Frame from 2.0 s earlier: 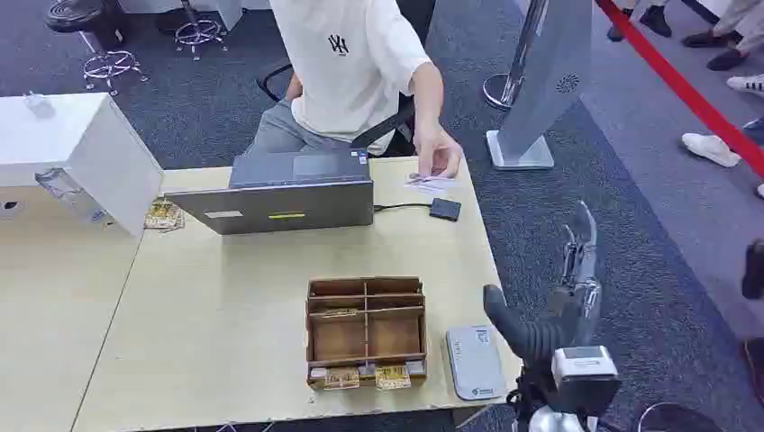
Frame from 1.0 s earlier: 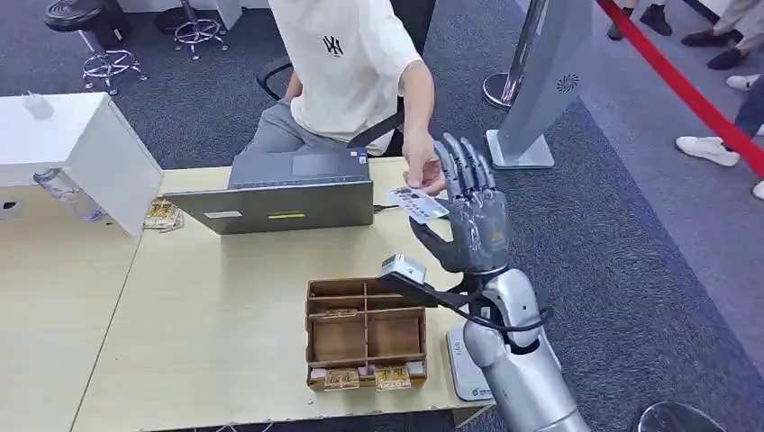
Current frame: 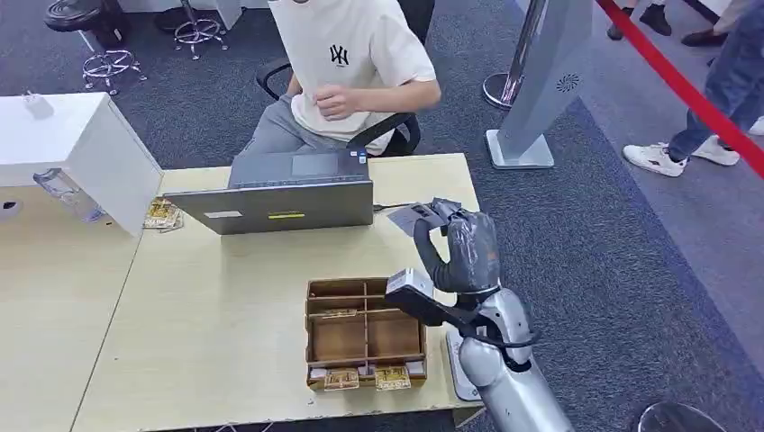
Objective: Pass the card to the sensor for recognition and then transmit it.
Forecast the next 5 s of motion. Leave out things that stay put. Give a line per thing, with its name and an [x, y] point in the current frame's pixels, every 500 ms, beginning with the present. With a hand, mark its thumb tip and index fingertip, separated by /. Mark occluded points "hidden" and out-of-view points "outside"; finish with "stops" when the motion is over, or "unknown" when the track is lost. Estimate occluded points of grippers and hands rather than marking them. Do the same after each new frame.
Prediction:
white ID card: [415, 220] [432, 255] [474, 279] [479, 294] [484, 310] [488, 322] [490, 329] [492, 337] [488, 342] [484, 346] [482, 345]
robot hand: [420, 224]/[419, 209] [441, 259]/[463, 241] [482, 284]/[505, 266] [488, 298]/[507, 279] [493, 312]/[509, 291] [497, 323]/[509, 301] [499, 329]/[506, 308] [501, 335]/[504, 315] [497, 340]/[499, 318] [493, 343]/[493, 321] [491, 342]/[490, 320]
human hand on the right: [318, 94]/[315, 101] [291, 95]/[287, 103] [295, 94]/[292, 102] [297, 80]/[292, 87] [298, 66]/[291, 71] [301, 55]/[294, 60] [308, 49]/[302, 54] [315, 43]/[310, 48] [312, 49]/[306, 53] stops

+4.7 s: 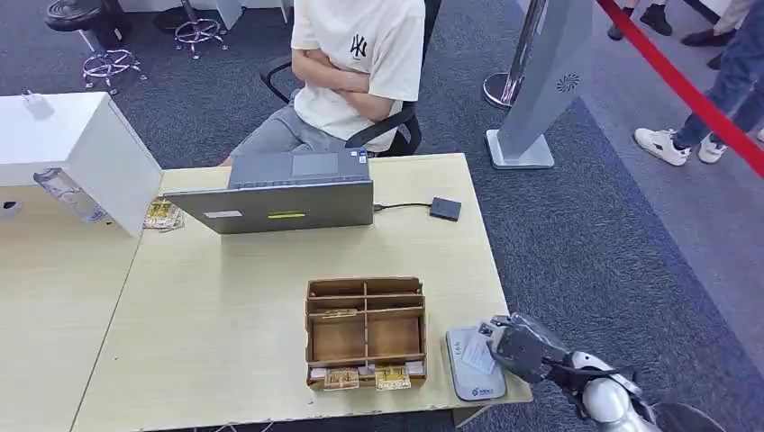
white ID card: [482, 347] [481, 343] [481, 339] [483, 326] [499, 279] [516, 232] [454, 192] [392, 152] [357, 108] [307, 104] [287, 108]
robot hand: [492, 345]/[491, 322] [490, 341]/[490, 318] [488, 336]/[490, 314] [490, 324]/[494, 302] [506, 281]/[515, 263] [522, 237]/[537, 224] [458, 199]/[466, 185] [395, 161]/[395, 146] [407, 153]/[409, 106] [410, 174]/[424, 100] [420, 210]/[462, 131]
human hand on the right: [312, 51]/[306, 55] [312, 52]/[306, 55] [312, 52]/[306, 56] [311, 52]/[305, 56] [311, 52]/[305, 55] [310, 51]/[304, 55] [351, 97]/[353, 101] [392, 142]/[401, 148] [369, 102]/[370, 110] [313, 105]/[310, 111] [288, 108]/[285, 115]
human hand on the left: outside outside outside outside outside outside outside [345, 95]/[347, 104] [329, 106]/[328, 113] [299, 108]/[294, 116] [292, 100]/[283, 107]

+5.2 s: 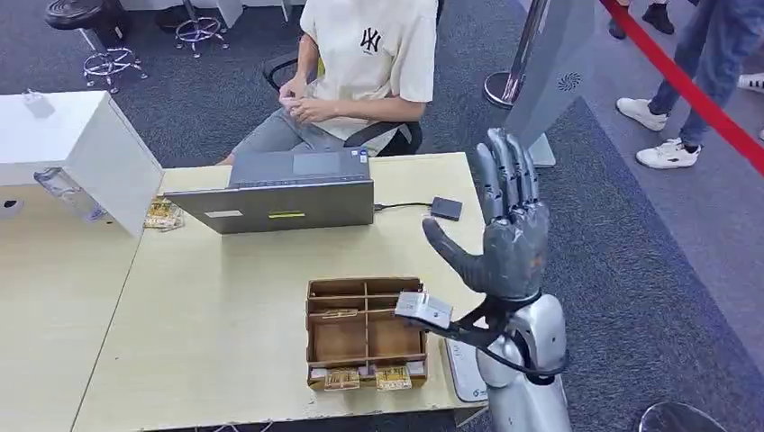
small gold card: [393, 310] hidden hidden hidden hidden hidden [393, 310] [393, 310] [392, 316] [396, 303] [422, 260]
robot hand: [429, 223]/[482, 147] [403, 262]/[437, 193] [378, 300]/[392, 238] [353, 339]/[346, 284] [360, 336]/[355, 289] [367, 332]/[365, 294] [376, 326]/[371, 296] [383, 328]/[382, 301] [388, 322]/[386, 308] [395, 311]/[394, 298] [427, 275]/[429, 264]
human hand on the right: [294, 103]/[290, 111] [291, 101]/[288, 110] [289, 100]/[286, 109] [286, 99]/[284, 109] [289, 101]/[286, 110] [291, 103]/[287, 112] [291, 103]/[289, 111] [290, 98]/[285, 106] [288, 97]/[284, 105] [292, 100]/[290, 109] [319, 98]/[317, 108]

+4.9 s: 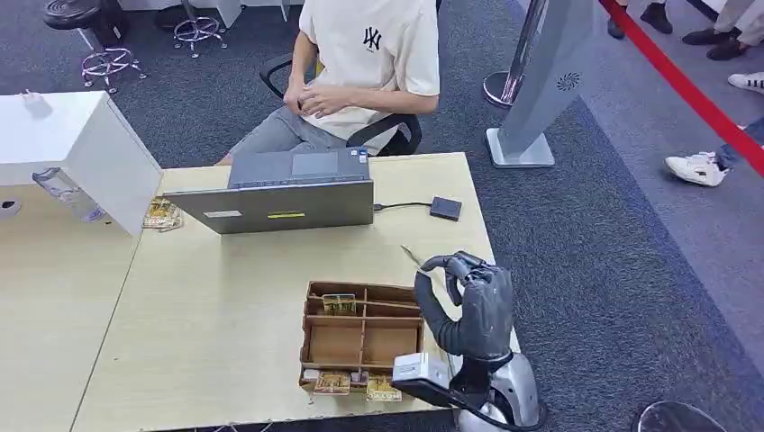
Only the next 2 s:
small gold card: [415, 260] [448, 261] [391, 221] [366, 185] [327, 121]
robot hand: [421, 277]/[424, 266] [448, 266]/[451, 257] [386, 230]/[396, 215] [370, 201]/[372, 183] [353, 224]/[372, 150]
human hand on the right: [302, 94]/[300, 104] [387, 111]/[386, 124] [394, 161]/[392, 177] [374, 150]/[375, 167] [340, 111]/[339, 121]

